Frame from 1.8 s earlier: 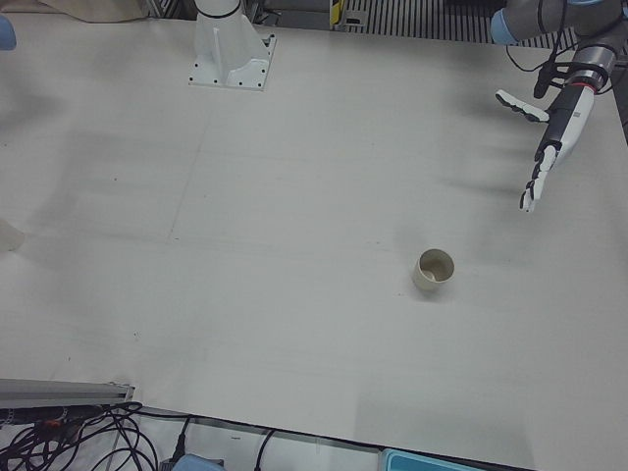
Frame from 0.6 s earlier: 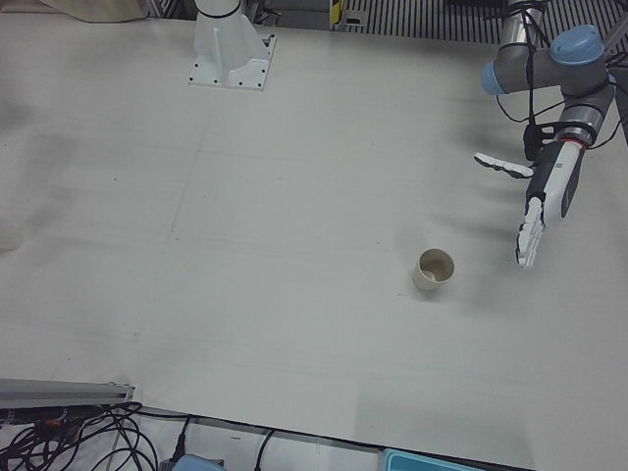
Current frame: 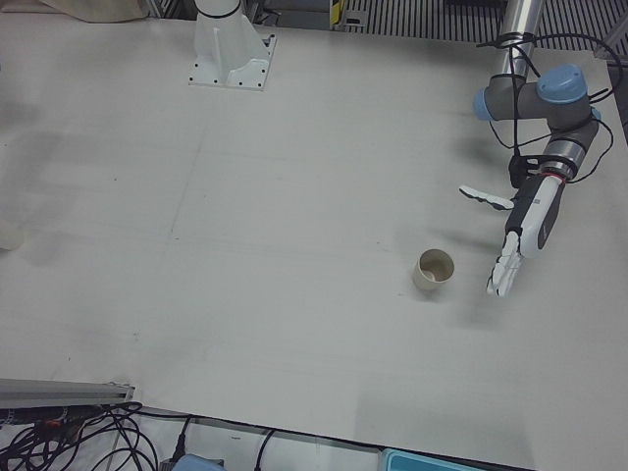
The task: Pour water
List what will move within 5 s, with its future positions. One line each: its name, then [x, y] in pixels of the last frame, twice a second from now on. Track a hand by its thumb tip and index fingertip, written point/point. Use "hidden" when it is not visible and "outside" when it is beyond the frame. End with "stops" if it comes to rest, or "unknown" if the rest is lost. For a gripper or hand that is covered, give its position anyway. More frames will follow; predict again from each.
beige cup: [433, 270] [433, 270] [433, 270] [433, 270] [433, 270] [435, 268] [436, 266] [438, 264] [441, 260] [444, 259] [446, 258]
right robot hand: [461, 189]/[492, 287] [448, 205]/[478, 301] [435, 221]/[464, 316] [427, 228]/[448, 317] [423, 229]/[434, 308] [421, 235]/[430, 297] [419, 240]/[425, 287] [417, 244]/[421, 276] [420, 240]/[425, 273] [422, 240]/[428, 272] [425, 242]/[431, 271]

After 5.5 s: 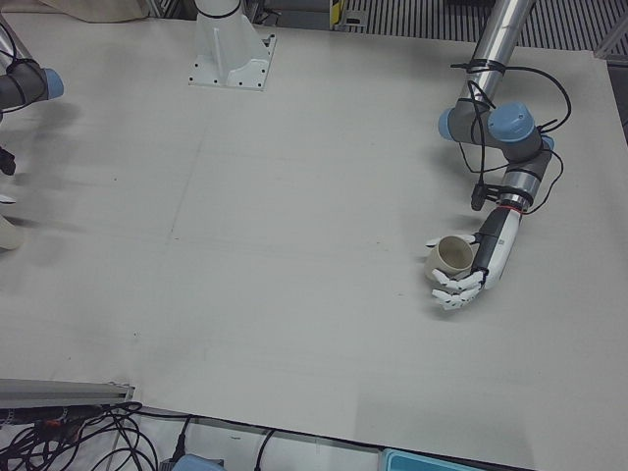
beige cup: [448, 258] [448, 258] [448, 258] [448, 258] [448, 258] [448, 258] [413, 257] [375, 253] [295, 223] [215, 193] [149, 167]
beige cup: [5, 233] [6, 230] [6, 228] [6, 227] [6, 223] [7, 218] hidden hidden hidden hidden hidden
left robot hand: [15, 201]/[0, 260] [24, 199]/[0, 257] [30, 200]/[2, 252] [35, 204]/[5, 246] [34, 206]/[5, 239] [32, 209]/[6, 233] outside outside outside outside outside
right robot hand: [427, 244]/[434, 271] [426, 244]/[433, 271] [426, 245]/[432, 271] [426, 245]/[432, 271] [426, 245]/[432, 271] [426, 245]/[432, 271] [393, 243]/[395, 269] [357, 239]/[354, 265] [281, 212]/[274, 232] [205, 185]/[193, 199] [141, 162]/[127, 171]

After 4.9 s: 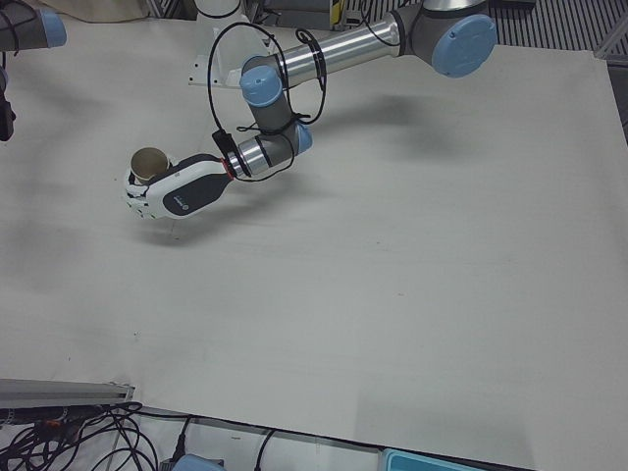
beige cup: [151, 169] [141, 162] [131, 155] [121, 148] [157, 171] [199, 197] [241, 223] [315, 240] [389, 253] [404, 255] [418, 256]
right robot hand: [143, 163]/[129, 173] [133, 157]/[118, 166] [122, 150]/[108, 160] [112, 144]/[97, 154] [148, 165]/[134, 177] [190, 190]/[176, 204] [232, 214]/[218, 231] [304, 230]/[293, 249] [376, 242]/[370, 263] [389, 244]/[385, 266] [401, 246]/[401, 268]

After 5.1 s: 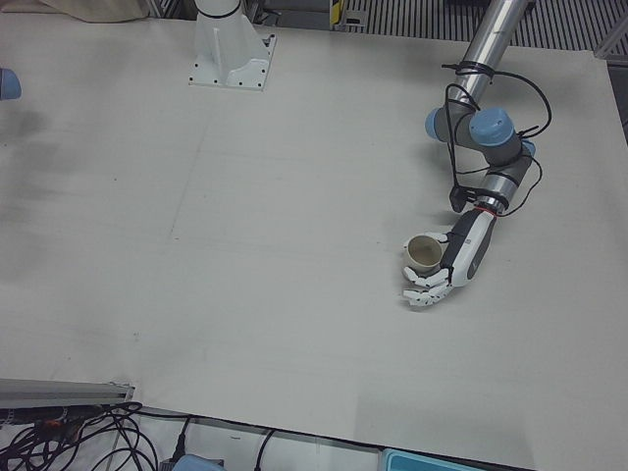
beige cup: [422, 256] [418, 261] [415, 266] [420, 267] [424, 268] stops
right robot hand: [404, 246]/[405, 269] [400, 244]/[401, 280] [397, 242]/[398, 291] [401, 236]/[412, 303] [405, 230]/[427, 314] [412, 227]/[440, 317] [421, 224]/[451, 315] [430, 221]/[463, 312] [439, 208]/[471, 299] [446, 197]/[478, 288] [447, 196]/[481, 288]

